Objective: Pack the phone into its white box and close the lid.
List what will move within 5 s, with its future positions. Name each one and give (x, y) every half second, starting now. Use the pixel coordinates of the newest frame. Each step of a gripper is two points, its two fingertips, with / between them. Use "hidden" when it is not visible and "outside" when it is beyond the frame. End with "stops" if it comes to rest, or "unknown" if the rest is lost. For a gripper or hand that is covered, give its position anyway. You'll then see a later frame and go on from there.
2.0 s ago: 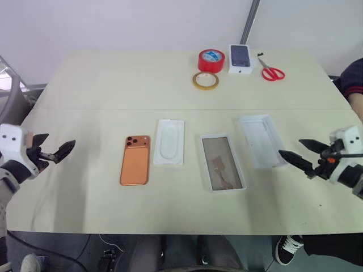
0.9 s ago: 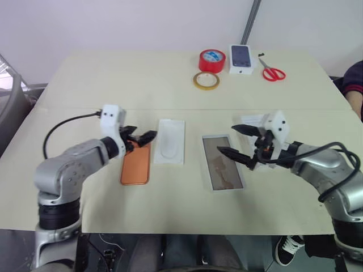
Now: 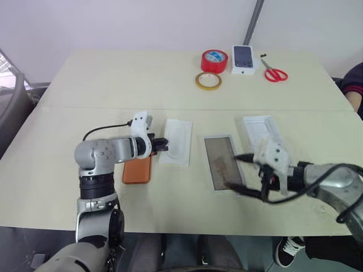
white moulded insert tray: (176, 142) (174, 135) (156, 114) (179, 132) (192, 147) stops
white box base with brown interior: (223, 163) (227, 164) (195, 153) (192, 150) stops
left gripper: (168, 141)/(168, 148) (165, 135)/(164, 140) (147, 116)/(146, 120) (170, 133)/(170, 138) (189, 141)/(178, 146) (163, 135)/(150, 132) (151, 154)/(137, 141) (150, 152)/(137, 141) (143, 150)/(127, 145) (145, 154)/(133, 154) (146, 158)/(140, 164)
right gripper: (224, 184)/(234, 157) (224, 194)/(225, 190) (189, 179)/(192, 175) (203, 167)/(206, 151) (209, 163)/(213, 148) (197, 138)/(198, 136) (185, 134)/(186, 132) (181, 134)/(182, 131) (161, 141)/(162, 139) (148, 151)/(149, 149) (135, 161)/(136, 159)

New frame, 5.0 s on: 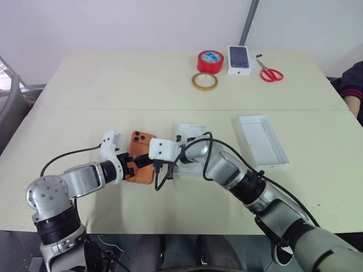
orange phone: (141, 158) (144, 155) (155, 150) (172, 149) (188, 149) (204, 155) (224, 165) (240, 173) (242, 165) (234, 165) (233, 164)
white moulded insert tray: (190, 150) (190, 150) (190, 150) (190, 150) (190, 150) (203, 156) (223, 166) (241, 174) (242, 165) (234, 165) (234, 164)
white box base with brown interior: (192, 150) (192, 150) (192, 150) (192, 150) (192, 150) (204, 156) (223, 167) (241, 175) (243, 165) (234, 166) (234, 165)
left gripper: (146, 158)/(140, 164) (146, 153)/(141, 158) (148, 145)/(143, 149) (153, 141)/(145, 144) (158, 136)/(148, 139) (178, 147)/(171, 148) (207, 159)/(205, 160) (221, 171)/(219, 172) (222, 165)/(220, 167) (217, 159)/(215, 160) (210, 157)/(208, 158)
right gripper: (135, 161)/(136, 159) (162, 149)/(163, 147) (185, 144)/(187, 142) (200, 143)/(202, 142) (215, 142)/(217, 141) (225, 152)/(226, 150) (238, 166)/(239, 164) (254, 171)/(255, 168) (252, 160)/(254, 158) (248, 165)/(250, 163) (248, 164)/(251, 158)

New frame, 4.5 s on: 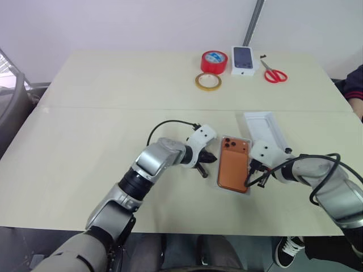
white box lid with orange phone picture: (266, 137) (266, 137) (265, 136) (266, 136) (270, 136) (269, 136) (267, 135) (268, 134) (226, 112) (211, 138) (217, 152)
left gripper: (217, 159)/(215, 160) (210, 157)/(208, 158) (203, 156)/(201, 157) (194, 150)/(193, 152) (196, 153)/(195, 155) (197, 155)/(195, 157) (199, 155)/(197, 156) (197, 155)/(195, 156) (171, 140)/(170, 142) (180, 140)/(178, 142) (195, 143)/(193, 145)
right gripper: (248, 165)/(250, 163) (248, 164)/(251, 158) (248, 162)/(253, 154) (245, 154)/(255, 141) (245, 137)/(255, 139) (245, 136)/(255, 138) (248, 138)/(256, 139) (250, 138)/(254, 139) (221, 116)/(225, 117) (218, 136)/(223, 136) (239, 144)/(245, 143)

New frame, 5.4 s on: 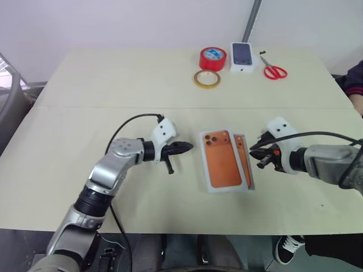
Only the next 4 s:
white box lid with orange phone picture: (223, 160) (228, 160) (233, 160) (238, 159) (237, 159) (238, 159) stops
left gripper: (193, 146)/(192, 147) (202, 150)/(200, 152) (210, 155)/(208, 156) (217, 159)/(216, 160) (217, 157)/(215, 158) (217, 156)/(215, 158) (216, 157)/(214, 158) (221, 149)/(219, 151) (226, 150)/(224, 152)
right gripper: (249, 153)/(254, 146) (250, 153)/(254, 147) (251, 154)/(254, 147) (252, 154)/(254, 147) (252, 154)/(254, 148) (252, 158)/(255, 152) (254, 165)/(256, 159) (256, 170)/(258, 167) (253, 179)/(255, 177)

